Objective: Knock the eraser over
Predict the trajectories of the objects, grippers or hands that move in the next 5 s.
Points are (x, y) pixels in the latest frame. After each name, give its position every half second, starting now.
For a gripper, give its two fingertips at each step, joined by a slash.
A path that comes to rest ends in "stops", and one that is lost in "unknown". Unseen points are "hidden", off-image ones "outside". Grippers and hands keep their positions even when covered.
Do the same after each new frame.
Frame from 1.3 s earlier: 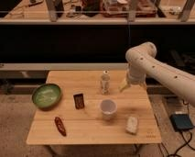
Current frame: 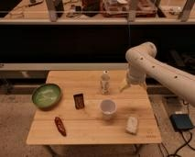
robot's right gripper: (142, 89)/(121, 92) (140, 90)/(123, 92) (135, 90)/(126, 92) (132, 89)/(123, 91) (130, 89)/(121, 91) (125, 89)/(116, 92) (121, 88)/(112, 91) (119, 90)/(110, 93) (117, 92)/(109, 95) (114, 88)/(105, 91) (110, 90)/(102, 93)

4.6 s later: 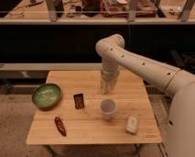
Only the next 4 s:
robot's right gripper: (114, 88)/(105, 92) (111, 90)/(102, 94) (111, 93)/(103, 97) (109, 94)/(101, 98) (107, 97)/(99, 101) (106, 97)/(101, 100) (92, 91)/(91, 92) (85, 89)/(84, 89) (76, 90)/(75, 90)

